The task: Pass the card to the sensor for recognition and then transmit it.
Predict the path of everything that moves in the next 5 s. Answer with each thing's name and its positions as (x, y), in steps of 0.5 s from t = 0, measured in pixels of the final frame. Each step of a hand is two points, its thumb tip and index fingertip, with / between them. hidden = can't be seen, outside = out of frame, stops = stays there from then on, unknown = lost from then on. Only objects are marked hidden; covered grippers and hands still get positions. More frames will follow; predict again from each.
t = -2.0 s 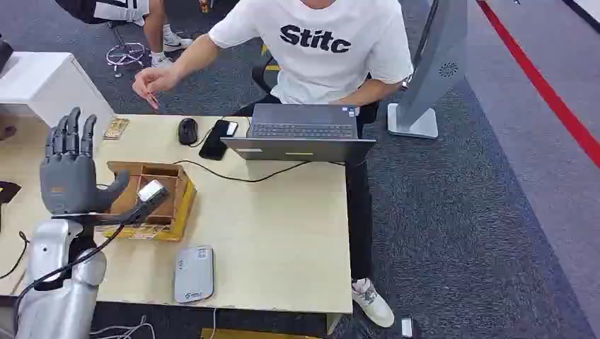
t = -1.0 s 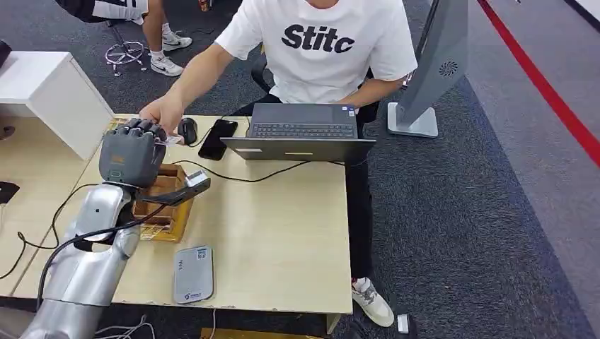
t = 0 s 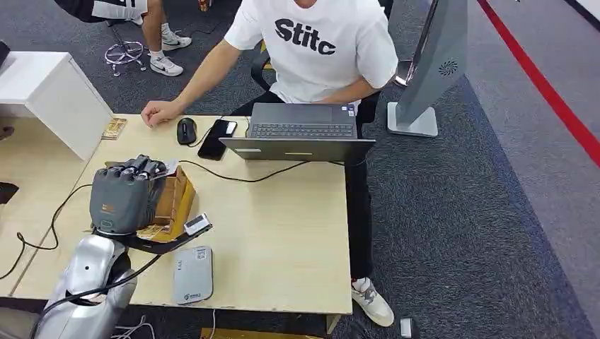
white ID card: (164, 169) (173, 230) (179, 269) (183, 277) (190, 283) (187, 274) (172, 231) (157, 184) (142, 174) (130, 101) (143, 135)
grey robot hand: (160, 175)/(160, 167) (170, 237)/(168, 229) (185, 272)/(184, 263) (187, 279)/(186, 271) (187, 284)/(185, 274) (185, 275)/(183, 266) (176, 234)/(174, 225) (155, 189)/(153, 182) (141, 180)/(139, 171) (127, 192)/(112, 143) (143, 218)/(134, 165)
human hand: (151, 124)/(145, 122) (151, 124)/(146, 123) (153, 125)/(147, 123) (152, 125)/(146, 123) (152, 125)/(146, 123) (155, 122)/(148, 120) (166, 119)/(152, 119) (150, 166)/(125, 175) (151, 169)/(139, 167) (130, 97)/(112, 104) (146, 126)/(139, 128)

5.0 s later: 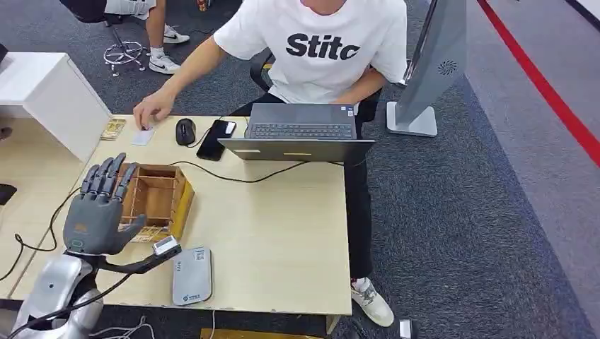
yellow printed card: (145, 233) hidden (145, 233) (145, 233) (145, 231) (143, 223) (142, 214) (140, 202) (135, 180) (130, 158) (124, 140)
grey robot hand: (143, 218)/(134, 165) (158, 243)/(157, 192) (151, 255)/(155, 205) (140, 248)/(144, 198) (141, 243)/(145, 195) (140, 232)/(141, 197) (139, 221)/(138, 200) (137, 210)/(133, 197) (131, 196)/(125, 176) (125, 182)/(118, 155) (110, 201)/(76, 183)
human hand: (146, 126)/(139, 128) (120, 132)/(114, 134) (106, 138)/(98, 140) (108, 138)/(99, 139) (109, 140)/(101, 141) (118, 152)/(107, 152) (128, 163)/(114, 163) (136, 170)/(119, 171) (134, 160)/(117, 162) (133, 150)/(116, 153) (126, 137)/(112, 140)

